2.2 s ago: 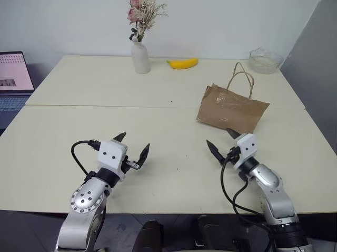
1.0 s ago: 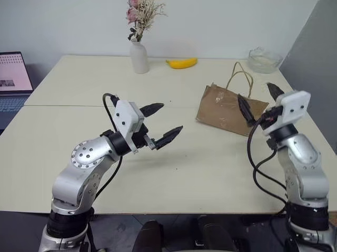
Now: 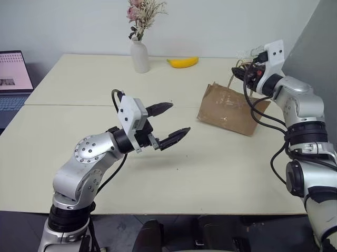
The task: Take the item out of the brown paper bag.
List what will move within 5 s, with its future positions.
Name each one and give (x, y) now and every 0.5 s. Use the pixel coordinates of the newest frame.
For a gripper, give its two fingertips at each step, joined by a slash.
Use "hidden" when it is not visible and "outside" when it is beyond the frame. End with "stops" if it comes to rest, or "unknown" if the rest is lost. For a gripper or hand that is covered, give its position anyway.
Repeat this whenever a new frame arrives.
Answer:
brown paper bag: (233, 107) (227, 102) (196, 98) (164, 106) (164, 111) stops
left gripper: (173, 104)/(191, 128) (164, 116)/(182, 137) (145, 128)/(167, 145) (137, 129)/(161, 144) (138, 129)/(162, 144) (142, 130)/(165, 146) (145, 132)/(167, 148) (143, 136)/(164, 154) (137, 143)/(158, 160) (136, 139)/(157, 156) (129, 97)/(137, 103)
right gripper: (232, 69)/(235, 67) (226, 59)/(229, 57) (184, 55)/(185, 52) (148, 66)/(150, 64) (150, 80)/(151, 76) (169, 94)/(171, 83) (189, 107)/(191, 91) (188, 129)/(193, 113) (176, 143)/(184, 132) (175, 139)/(182, 127) (193, 133)/(202, 119)

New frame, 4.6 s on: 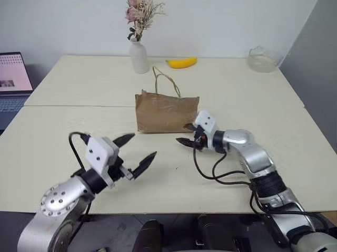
brown paper bag: (167, 111) (165, 112) (165, 116) (165, 122) (173, 143) (174, 151) (174, 151) (174, 151) (174, 151) (174, 147) (175, 138)
left gripper: (135, 134)/(157, 152) (128, 88)/(132, 91) (138, 94)/(141, 97) (145, 106)/(147, 109) (153, 142)/(155, 144) (158, 162)/(155, 185) (168, 167)/(163, 189) (175, 171)/(169, 192) (177, 173)/(171, 191) (183, 163)/(180, 171) (184, 137)/(184, 139)
right gripper: (176, 139)/(183, 127) (197, 132)/(207, 117) (203, 136)/(213, 121) (209, 141)/(220, 127) (210, 144)/(219, 129) (212, 161)/(217, 143) (213, 166)/(218, 149) (213, 171)/(219, 154) (214, 174)/(219, 156) (210, 182)/(214, 163) (191, 195)/(191, 172)

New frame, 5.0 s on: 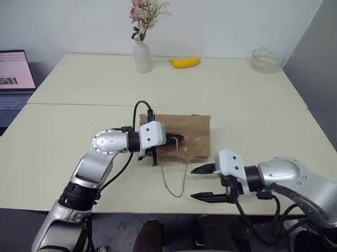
brown paper bag: (175, 138) (174, 135) (173, 132) (173, 128) (173, 127) (173, 127) (173, 128) (184, 126) (189, 123) (178, 122) (175, 123)
left gripper: (184, 137)/(184, 139) (181, 131)/(181, 133) (182, 128)/(182, 130) (183, 120)/(183, 122) (183, 119)/(183, 121) (183, 119)/(183, 121) (183, 119)/(183, 121) (182, 101)/(182, 103) (179, 82)/(180, 84) (173, 74)/(174, 76) (173, 71)/(174, 73)
right gripper: (191, 195)/(191, 172) (179, 200)/(175, 178) (171, 188)/(170, 182) (173, 184)/(173, 182) (181, 180)/(179, 170) (176, 179)/(173, 168) (174, 177)/(171, 173) (180, 176)/(179, 174) (186, 174)/(185, 171) (185, 174)/(184, 167) (179, 169)/(180, 150)

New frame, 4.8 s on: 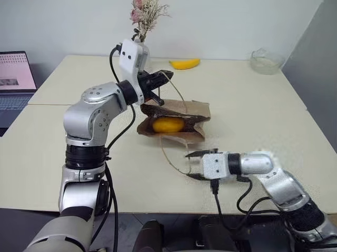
brown paper bag: (174, 121) (176, 124) (177, 127) (175, 127) (173, 127) (171, 123) (170, 120) (169, 120) (170, 117) (170, 114) (171, 113)
yellow mango: (168, 125) (168, 129) (167, 132) (165, 132) (163, 132) (165, 121) (199, 111) (239, 125) (240, 138) (240, 142) (241, 138)
left gripper: (172, 72)/(173, 74) (175, 70)/(176, 72) (176, 68)/(177, 70) (172, 69)/(174, 71) (169, 70)/(170, 72) (165, 71)/(166, 73) (163, 72)/(164, 74) (162, 73)/(163, 76) (156, 76)/(159, 79) (132, 84)/(143, 90) (105, 97)/(124, 106)
right gripper: (186, 175)/(185, 156) (170, 160)/(174, 140) (157, 147)/(166, 127) (158, 146)/(167, 125) (160, 144)/(168, 124) (166, 134)/(172, 111) (197, 123)/(203, 100) (236, 133)/(242, 116) (223, 134)/(231, 114) (200, 121)/(214, 98) (202, 117)/(220, 99)

